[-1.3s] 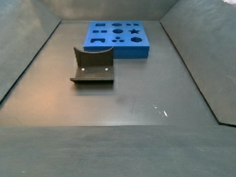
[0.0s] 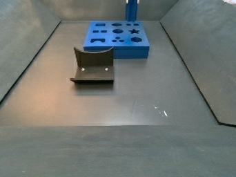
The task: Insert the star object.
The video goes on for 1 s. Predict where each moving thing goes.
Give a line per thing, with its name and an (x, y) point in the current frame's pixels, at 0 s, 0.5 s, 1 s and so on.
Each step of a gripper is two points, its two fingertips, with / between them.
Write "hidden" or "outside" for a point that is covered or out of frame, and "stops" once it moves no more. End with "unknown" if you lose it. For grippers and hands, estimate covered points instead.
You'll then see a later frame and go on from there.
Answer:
blue star peg: (131, 8) (133, 17) (138, 22)
robot gripper: (127, 3)/(138, 3) (128, 13)/(139, 13) (134, 21)/(144, 21)

